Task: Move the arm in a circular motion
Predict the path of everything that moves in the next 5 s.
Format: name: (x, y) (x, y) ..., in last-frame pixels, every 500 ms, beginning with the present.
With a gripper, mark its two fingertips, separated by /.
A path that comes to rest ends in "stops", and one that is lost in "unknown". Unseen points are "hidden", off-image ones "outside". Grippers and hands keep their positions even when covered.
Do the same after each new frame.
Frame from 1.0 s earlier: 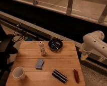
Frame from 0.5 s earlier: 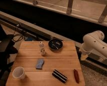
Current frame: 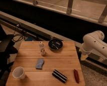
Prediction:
robot's right gripper: (83, 61)/(81, 51) (83, 61)/(81, 51) (83, 61)/(81, 51) (83, 61)/(81, 51) (81, 59)/(78, 50) (70, 55)/(67, 46) (62, 50)/(59, 42) (60, 49)/(57, 41) (58, 50)/(56, 42) (57, 50)/(55, 42) (57, 50)/(54, 42)

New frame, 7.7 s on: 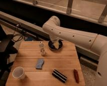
robot's right gripper: (57, 49)/(56, 40) (59, 49)/(57, 40) (60, 50)/(58, 40) (61, 49)/(59, 40) (64, 48)/(63, 39) (70, 49)/(71, 40) (65, 50)/(66, 41) (61, 47)/(62, 38) (59, 48)/(60, 39) (59, 50)/(59, 40) (59, 50)/(60, 40)

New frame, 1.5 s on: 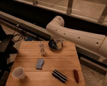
robot's right gripper: (61, 49)/(59, 40) (64, 48)/(63, 39) (70, 49)/(71, 40) (65, 50)/(66, 41) (61, 47)/(62, 38) (59, 48)/(60, 39) (59, 50)/(59, 40) (59, 50)/(60, 40) (57, 49)/(58, 40) (59, 49)/(60, 40) (63, 53)/(65, 45)

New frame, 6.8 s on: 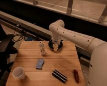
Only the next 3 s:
robot's right gripper: (56, 52)/(59, 44) (57, 52)/(59, 44) (55, 53)/(57, 45) (54, 53)/(57, 45) (56, 53)/(59, 45) (57, 53)/(60, 45) (59, 54)/(62, 47)

